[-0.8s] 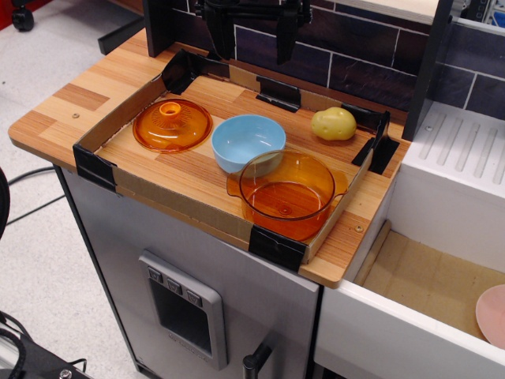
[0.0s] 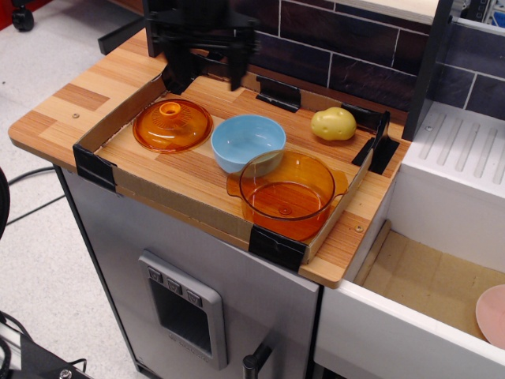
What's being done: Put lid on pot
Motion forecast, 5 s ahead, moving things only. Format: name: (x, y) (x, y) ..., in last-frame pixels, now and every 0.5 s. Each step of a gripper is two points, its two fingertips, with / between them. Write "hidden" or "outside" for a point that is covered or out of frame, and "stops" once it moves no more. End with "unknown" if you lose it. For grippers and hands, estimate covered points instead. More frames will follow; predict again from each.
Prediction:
transparent orange lid: (172, 125) (172, 125) (172, 125) (172, 125) (174, 126) (176, 126) (183, 84) (208, 83) (239, 122) (256, 156) (270, 179)
black robot gripper: (181, 83)/(235, 89) (157, 77)/(205, 86) (144, 86)/(187, 96) (148, 108)/(189, 120) (154, 115)/(183, 124) (158, 119)/(181, 125) (164, 75)/(189, 80) (188, 73)/(215, 79) (219, 109)/(246, 118) (238, 142)/(264, 154) (252, 164)/(277, 178)

